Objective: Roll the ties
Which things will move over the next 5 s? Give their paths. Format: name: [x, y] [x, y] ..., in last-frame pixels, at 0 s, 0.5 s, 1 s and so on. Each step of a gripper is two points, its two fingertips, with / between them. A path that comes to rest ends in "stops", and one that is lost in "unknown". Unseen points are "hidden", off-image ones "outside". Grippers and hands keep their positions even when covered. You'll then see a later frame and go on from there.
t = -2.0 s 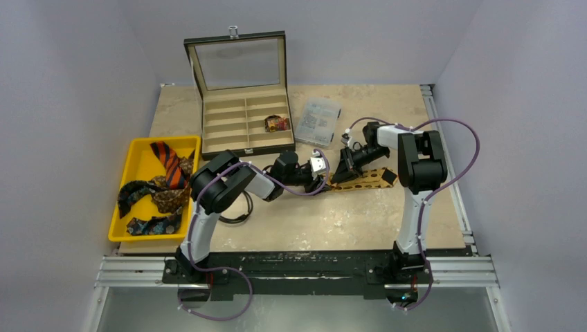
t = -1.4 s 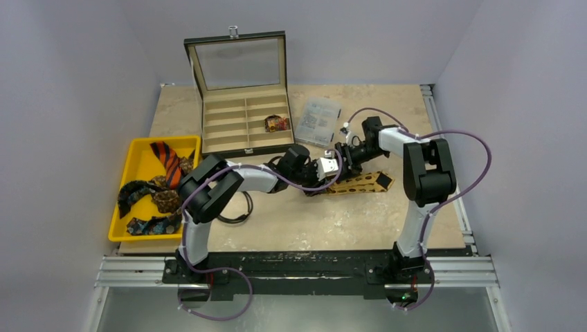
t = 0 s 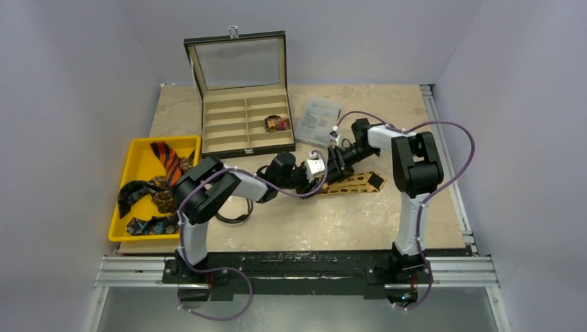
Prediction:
yellow patterned tie: [349, 184] [347, 184] [346, 183] [336, 182] stops
robot's left gripper: [318, 183]/[321, 191] [315, 181]/[318, 189] [315, 181]/[318, 189] [299, 182]/[305, 197] [308, 179]/[313, 192] [307, 177]/[313, 198] [313, 183]/[316, 196] stops
robot's right gripper: [323, 182]/[326, 183] [319, 174]/[326, 176] [320, 183]/[320, 183] [312, 184]/[312, 184] [313, 186]/[314, 186] [314, 186]/[314, 186] [316, 191]/[316, 191] [319, 185]/[324, 185] [318, 187]/[323, 188] [318, 187]/[318, 187] [324, 188]/[324, 188]

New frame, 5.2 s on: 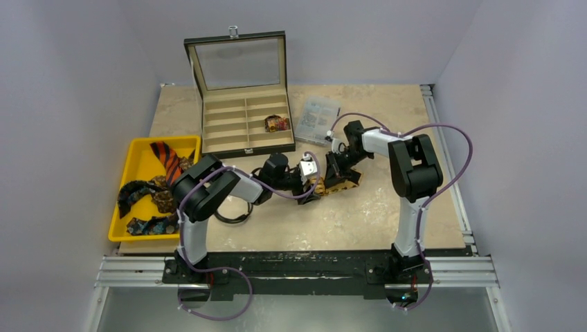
robot's right gripper: [325, 188]/[325, 188] [326, 189]/[326, 189] [328, 183]/[331, 184] [329, 173]/[335, 173] [329, 175]/[334, 175] [327, 177]/[332, 177] [329, 178]/[329, 178] [336, 187]/[336, 187] [337, 186]/[337, 186] [336, 186]/[336, 186] [337, 181]/[342, 181]

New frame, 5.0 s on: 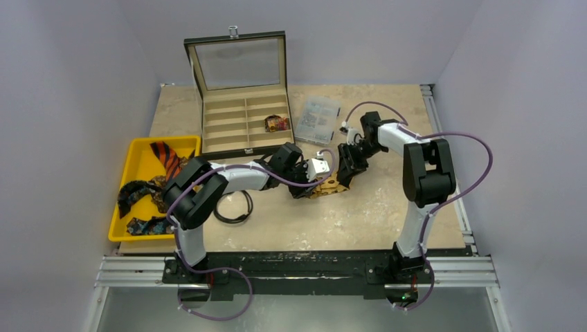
robot's left gripper: [306, 186]/[309, 195] [307, 186]/[309, 194] [307, 186]/[309, 194] [308, 185]/[310, 194] [309, 183]/[313, 195] [317, 180]/[321, 195] [326, 181]/[329, 192] [322, 186]/[325, 195] [317, 189]/[319, 198] stops
robot's right gripper: [337, 179]/[342, 179] [338, 180]/[344, 179] [323, 171]/[330, 173] [316, 184]/[316, 184] [320, 185]/[320, 185] [328, 187]/[328, 187] stops

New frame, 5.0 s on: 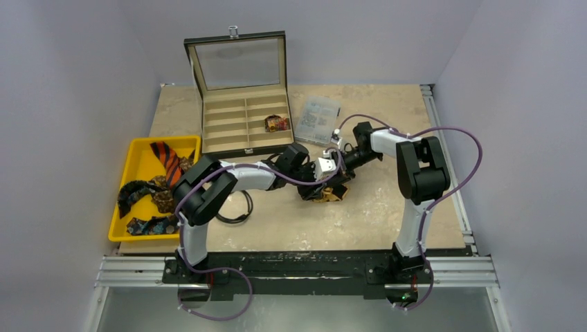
robot's left gripper: [319, 189]/[322, 197] [328, 185]/[330, 195] [327, 188]/[330, 199] [327, 187]/[329, 196] [326, 188]/[329, 197] [326, 188]/[329, 197] [327, 188]/[329, 197] [321, 184]/[326, 202] [315, 159]/[323, 183] [322, 183]/[327, 205] [325, 190]/[326, 200]
robot's right gripper: [326, 188]/[326, 188] [333, 190]/[333, 190] [333, 191]/[333, 191] [332, 189]/[335, 190] [340, 180]/[353, 184] [333, 186]/[338, 190] [328, 187]/[332, 190] stops

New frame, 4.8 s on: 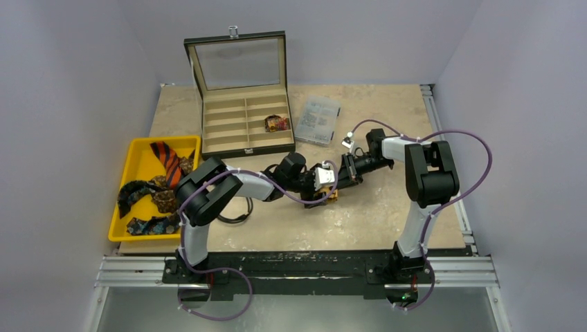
yellow patterned tie: [327, 189] [327, 190] [326, 178] [317, 148] [304, 141] [302, 141] [301, 141] [299, 143] [277, 138] [248, 131] [231, 132]
robot's left gripper: [324, 187]/[326, 203] [325, 190]/[326, 201] [296, 148]/[307, 168] [278, 145]/[291, 144] [289, 148]/[297, 140] [299, 147]/[302, 143] [300, 146]/[304, 139] [301, 145]/[303, 142] [279, 144]/[284, 143] [238, 120]/[246, 123] [228, 127]/[236, 132]
robot's right gripper: [331, 189]/[331, 189] [331, 189]/[331, 189] [332, 177]/[332, 177] [325, 145]/[325, 145] [311, 142]/[311, 142] [309, 141]/[309, 141] [308, 141]/[308, 141] [308, 142]/[308, 142] [317, 126]/[322, 128] [328, 128]/[337, 130] [328, 129]/[337, 130]

